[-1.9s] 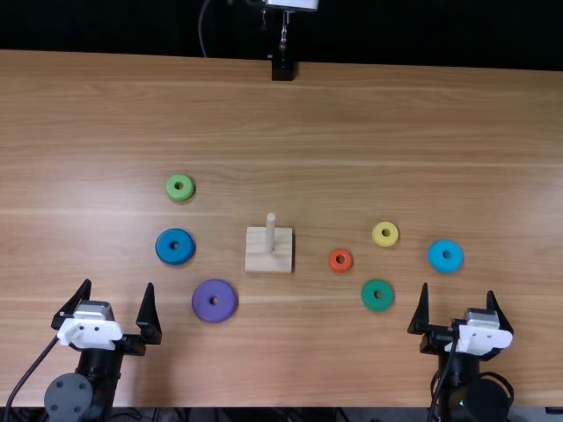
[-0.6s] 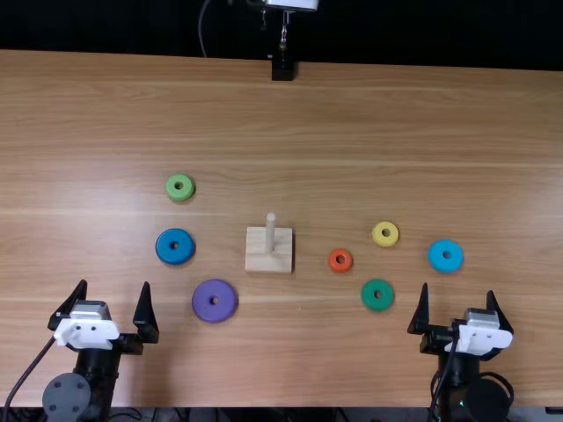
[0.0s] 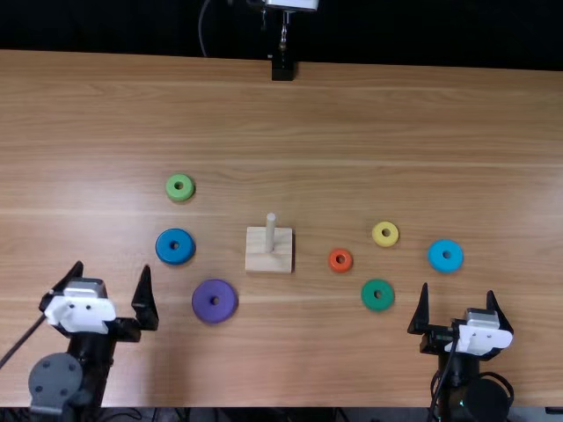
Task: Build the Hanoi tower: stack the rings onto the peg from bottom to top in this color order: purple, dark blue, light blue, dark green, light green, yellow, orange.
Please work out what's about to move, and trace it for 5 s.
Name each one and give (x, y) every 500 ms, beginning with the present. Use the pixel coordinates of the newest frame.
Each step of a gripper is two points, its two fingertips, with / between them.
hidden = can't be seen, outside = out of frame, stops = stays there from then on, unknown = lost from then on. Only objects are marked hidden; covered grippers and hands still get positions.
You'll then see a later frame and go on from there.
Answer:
robot's left gripper: (85, 263)/(148, 267) (124, 241)/(185, 253) (165, 247)/(220, 264) (187, 264)/(234, 285) (188, 284)/(234, 304) (199, 289)/(243, 312) (193, 289)/(237, 313) (192, 291)/(237, 315) (193, 293)/(235, 316) (196, 283)/(234, 304) (182, 256)/(227, 276)

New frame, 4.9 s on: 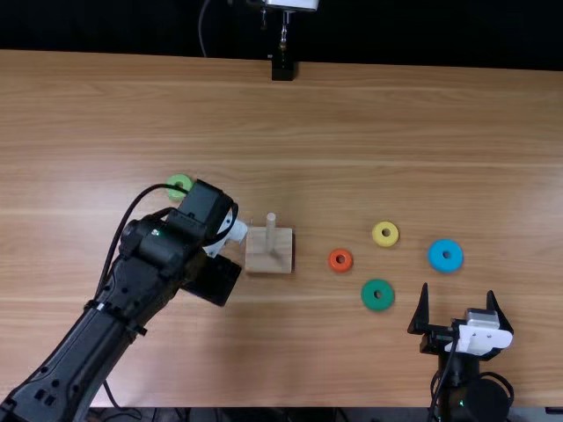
purple ring: hidden hidden (261, 208) (265, 207) (272, 206) (274, 208) (275, 210) hidden (268, 247) stops
robot's left gripper: (179, 265)/(223, 285) (200, 212)/(246, 232) (224, 206)/(269, 228) (238, 198)/(283, 221) (248, 200)/(292, 222) (249, 201)/(294, 223) (252, 204)/(296, 227) (245, 212)/(291, 235) (242, 212)/(293, 236) (243, 164)/(297, 185) (155, 173)/(213, 182)

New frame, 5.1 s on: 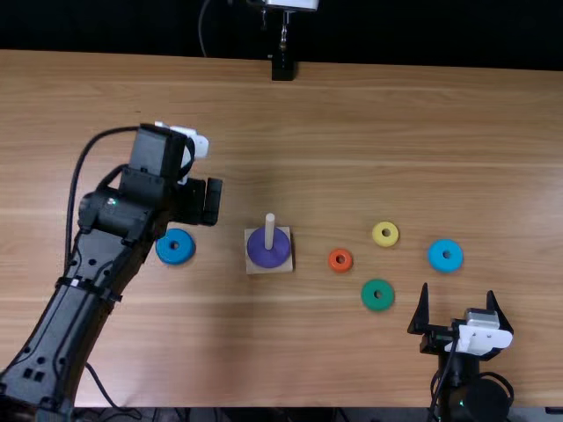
robot's left gripper: (154, 184)/(211, 192) (131, 231)/(185, 240) (134, 221)/(186, 232) (138, 229)/(189, 240) (146, 233)/(195, 246) (147, 233)/(196, 246) (147, 238)/(196, 250) (146, 245)/(195, 258) (153, 247)/(188, 256) (158, 242)/(194, 252) (166, 219)/(207, 227)

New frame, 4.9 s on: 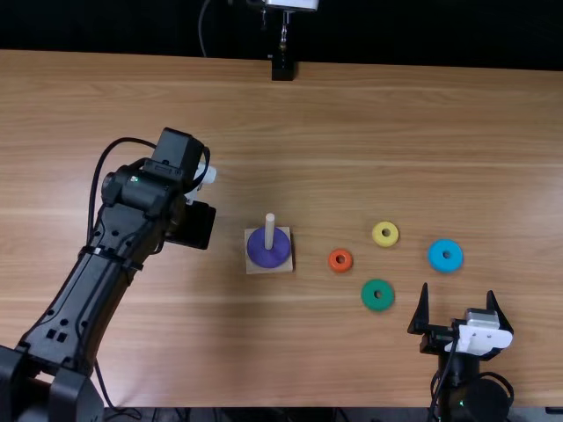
robot's left gripper: (161, 223)/(201, 231) (183, 213)/(227, 220) (209, 218)/(253, 228) (229, 211)/(272, 220) (240, 211)/(283, 221) (245, 214)/(288, 224) (245, 215)/(288, 224) (248, 216)/(291, 227) (246, 221)/(288, 231) (244, 222)/(291, 233) (249, 207)/(304, 218)

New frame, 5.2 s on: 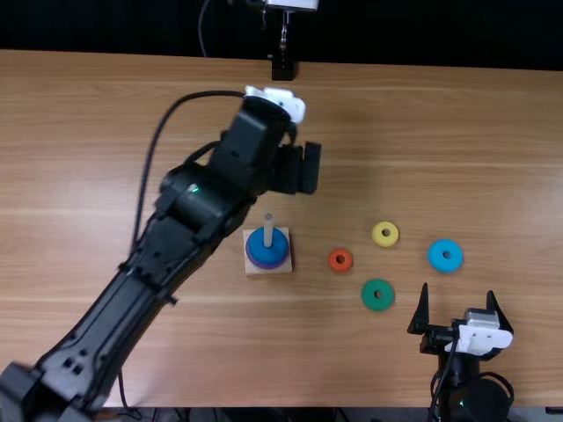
robot's left gripper: (258, 142)/(316, 151) (128, 150)/(188, 146) (78, 255)/(134, 246) (90, 279)/(149, 282) stops
robot's right gripper: (427, 283)/(488, 289) (427, 283)/(488, 289) (427, 283)/(488, 289) (427, 283)/(488, 289) (427, 283)/(488, 289) (427, 283)/(488, 289) (427, 283)/(488, 289) (427, 283)/(488, 289) (432, 282)/(495, 289) (467, 273)/(542, 284) (438, 231)/(509, 233)

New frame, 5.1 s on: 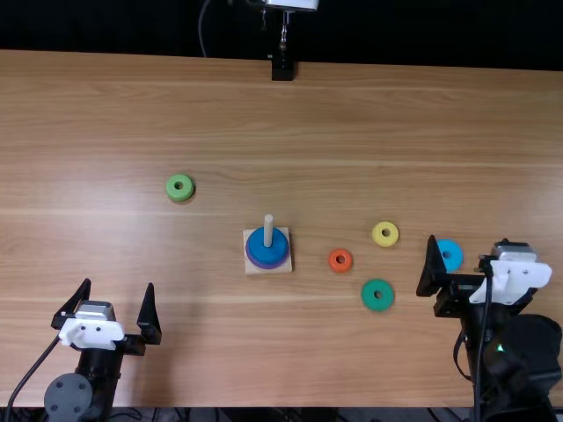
robot's right gripper: (431, 235)/(501, 236) (375, 260)/(433, 249) (363, 259)/(416, 247) (346, 289)/(395, 274) (351, 291)/(401, 277) (349, 295)/(399, 282) (348, 296)/(399, 286) (355, 299)/(407, 290) (352, 295)/(402, 287) (348, 291)/(399, 283) (383, 250)/(435, 253)

